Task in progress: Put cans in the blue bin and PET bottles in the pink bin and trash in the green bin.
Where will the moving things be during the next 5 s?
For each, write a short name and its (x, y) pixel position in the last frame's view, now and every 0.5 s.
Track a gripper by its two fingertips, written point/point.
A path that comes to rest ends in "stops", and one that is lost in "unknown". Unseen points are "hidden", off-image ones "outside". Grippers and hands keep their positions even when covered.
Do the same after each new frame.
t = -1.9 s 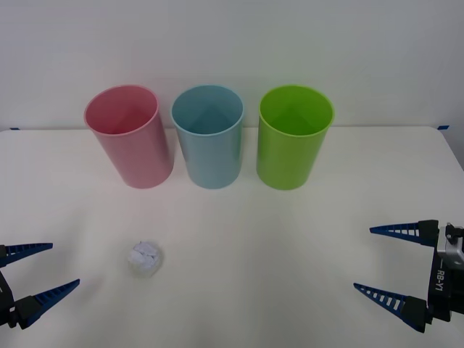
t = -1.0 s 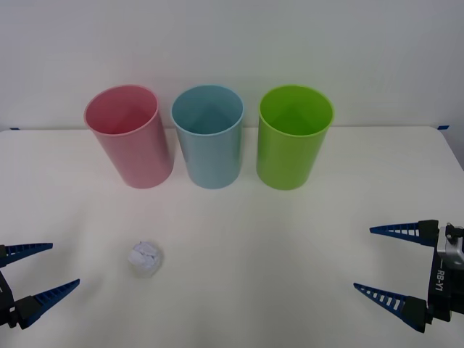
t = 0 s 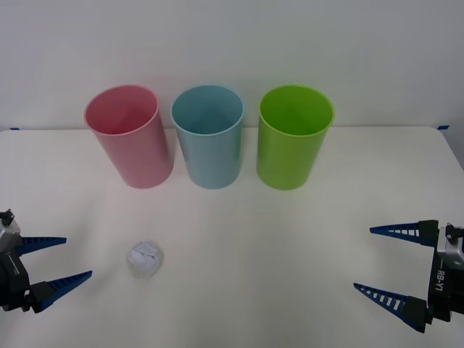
robot's left gripper: (88, 274)/(65, 243) (115, 263)/(93, 234) (121, 265)/(100, 236) (126, 274)/(107, 242) (128, 280)/(110, 245) (142, 278)/(124, 242) (151, 275)/(135, 239) (151, 278)/(135, 241) (156, 281)/(141, 244) (161, 276)/(147, 239) (159, 276)/(144, 239)

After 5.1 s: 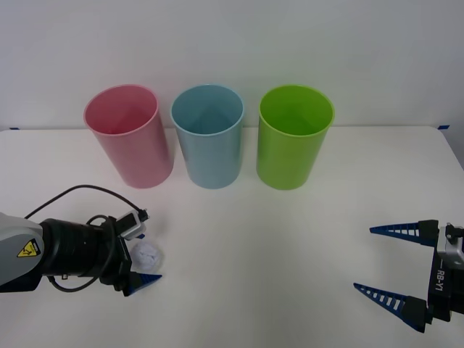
crumpled white paper ball: (145, 258) (145, 258) (145, 258) (145, 257) (146, 256) (151, 243) (162, 214) (175, 170) (188, 121) (216, 94) (243, 69)
robot's left gripper: (159, 276)/(144, 239) (157, 278)/(143, 240) (160, 279)/(146, 241) (157, 268)/(149, 248) (154, 263)/(151, 255) (166, 250)/(163, 242) (180, 219)/(176, 211) (194, 166)/(189, 158) (211, 116)/(205, 109) (239, 90)/(231, 83) (266, 64)/(258, 58)

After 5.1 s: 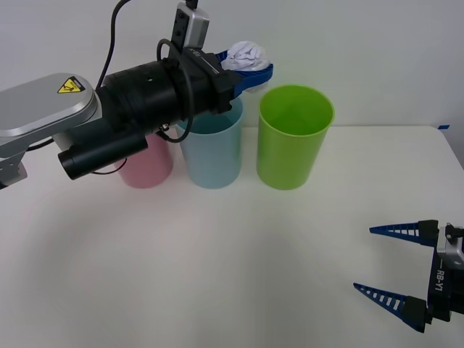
crumpled white paper ball: (247, 66) (267, 65) (274, 75) (283, 85) (290, 93) (293, 90) (292, 88) hidden hidden hidden hidden
robot's left gripper: (270, 63)/(262, 57) (288, 62)/(280, 57) (291, 73)/(282, 69) (296, 85)/(288, 80) (306, 92)/(297, 87) (308, 90)/(299, 86) (311, 89)/(289, 78) (321, 93)/(281, 74) (321, 93)/(281, 74) (321, 93)/(281, 74) (355, 70)/(313, 58)

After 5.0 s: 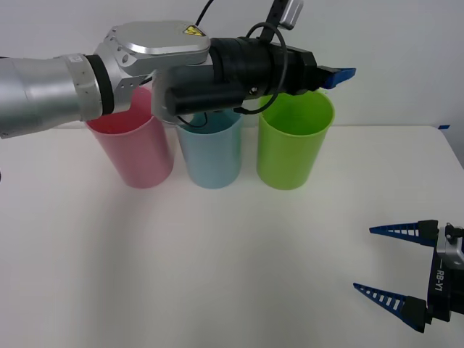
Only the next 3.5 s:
robot's left gripper: (355, 70)/(313, 58) (366, 35)/(321, 25) (342, 49)/(301, 27) (276, 98)/(244, 63) (208, 149)/(179, 117) (161, 204)/(138, 175) (149, 242)/(124, 217) (140, 255)/(116, 231)

